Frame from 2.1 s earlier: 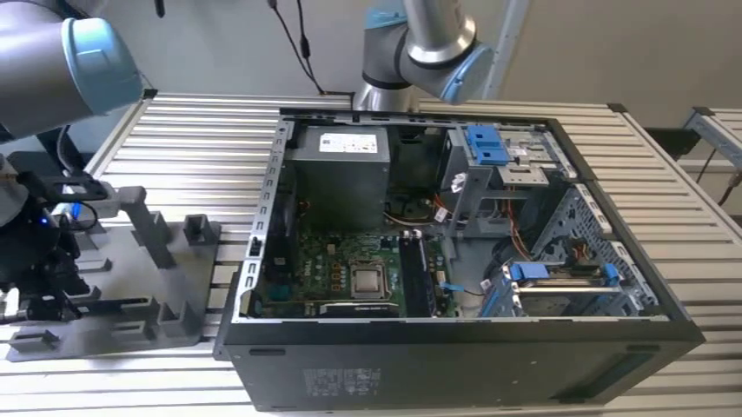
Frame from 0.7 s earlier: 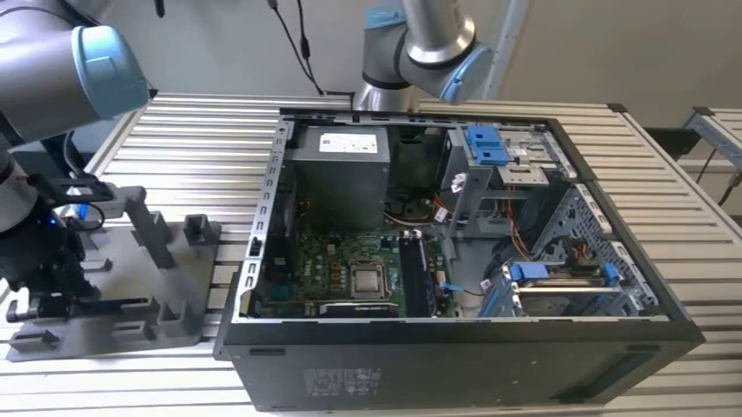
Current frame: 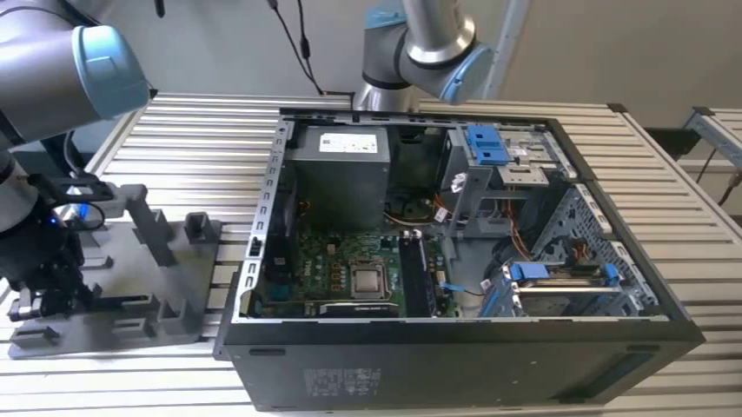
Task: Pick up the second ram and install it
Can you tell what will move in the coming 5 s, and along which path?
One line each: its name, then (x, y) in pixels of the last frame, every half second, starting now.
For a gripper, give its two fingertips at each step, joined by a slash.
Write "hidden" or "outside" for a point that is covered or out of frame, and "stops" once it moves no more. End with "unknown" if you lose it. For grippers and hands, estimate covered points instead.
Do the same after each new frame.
dark RAM stick: (95, 307) (95, 304) (95, 302) (95, 302) (95, 302) (91, 298) (85, 290) (79, 283) (73, 276) (63, 264) (53, 252)
gripper: (85, 303)/(83, 311) (85, 304)/(83, 310) (84, 305)/(84, 308) (85, 304)/(84, 307) (85, 304)/(84, 307) (85, 304)/(84, 307) (80, 299)/(80, 302) (72, 290)/(71, 293) (62, 280)/(61, 283) (51, 269)/(50, 272) (40, 257)/(39, 260)

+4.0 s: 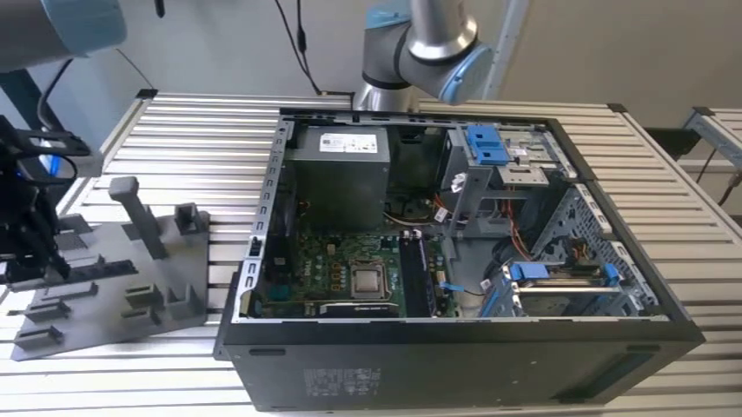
dark RAM stick: (73, 276) (63, 264) (53, 252) (43, 240) (34, 229) (24, 220) (19, 216) (15, 211) (11, 204) (7, 197) (4, 189)
gripper: (62, 280)/(61, 283) (51, 269)/(50, 272) (40, 257)/(39, 260) (27, 244)/(26, 247) (14, 230)/(13, 234) (6, 222)/(4, 225) (0, 216)/outside outside outside outside outside

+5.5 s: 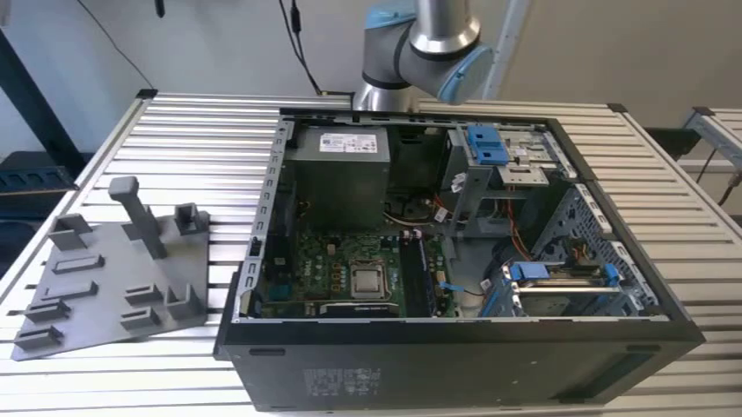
dark RAM stick: (0, 182) (1, 182) (2, 182) (10, 183) (17, 183) (28, 184) (41, 184) (54, 184) (69, 184) (84, 184) (99, 184)
gripper: outside outside outside outside outside (11, 185)/(9, 188) (22, 185)/(20, 188) (36, 185)/(35, 188) (51, 185)/(50, 188) (70, 185)/(69, 188) (87, 184)/(86, 188)

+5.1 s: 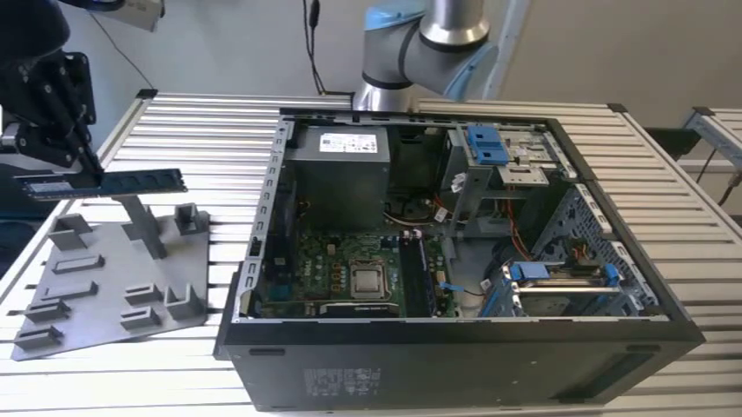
dark RAM stick: (102, 184) (116, 184) (130, 184) (144, 183) (158, 183) (173, 183) (188, 183) (202, 183) (220, 183) (239, 183) (258, 183)
gripper: (90, 184)/(88, 187) (101, 184)/(100, 187) (115, 183)/(114, 186) (131, 183)/(130, 186) (146, 182)/(145, 186) (162, 182)/(161, 185) (177, 182)/(176, 185) (192, 181)/(192, 184) (209, 181)/(208, 184) (228, 181)/(228, 184) (246, 181)/(246, 184)

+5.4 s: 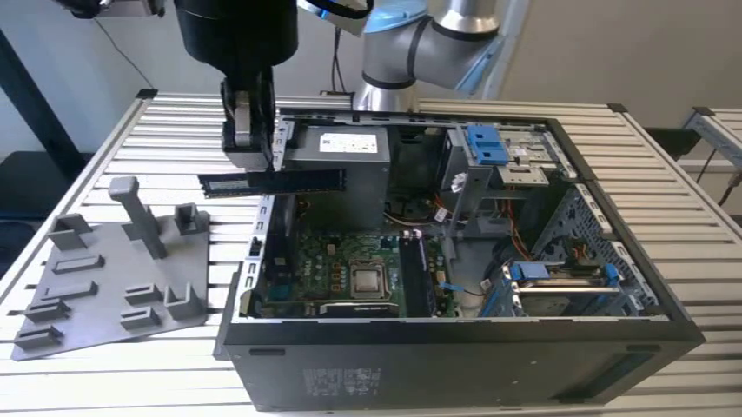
dark RAM stick: (272, 183) (289, 183) (306, 183) (323, 183) (339, 182) (356, 182) (363, 182) (369, 182) (380, 181) (393, 180) (405, 179)
gripper: (260, 180)/(260, 184) (276, 180)/(276, 183) (293, 180)/(294, 183) (309, 180)/(310, 183) (326, 180)/(326, 183) (346, 180)/(346, 183) (353, 179)/(353, 182) (357, 178)/(357, 181) (369, 177)/(369, 180) (381, 176)/(381, 178) (393, 174)/(394, 177)

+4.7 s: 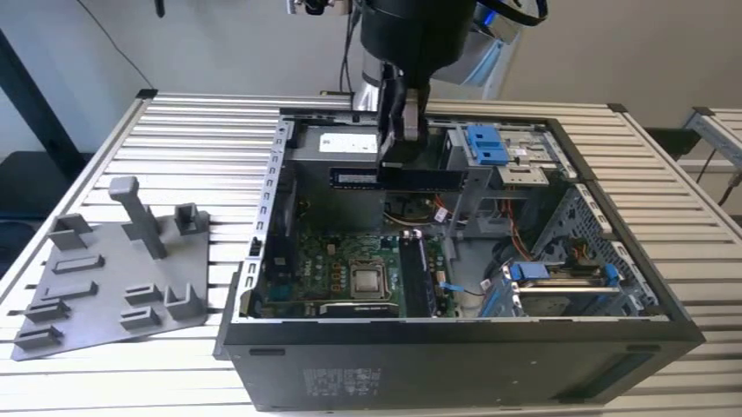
dark RAM stick: (398, 180) (410, 179) (421, 178) (430, 177) (440, 176) (445, 175) (445, 175) (442, 163) (439, 154) (437, 149) (435, 144)
gripper: (385, 175)/(386, 178) (399, 174)/(399, 177) (413, 172)/(413, 175) (425, 171)/(425, 174) (432, 170)/(433, 173) (433, 170)/(433, 173) (433, 169)/(433, 172) (430, 160)/(430, 162) (426, 146)/(427, 149) (423, 136)/(423, 138) (422, 133)/(423, 135)

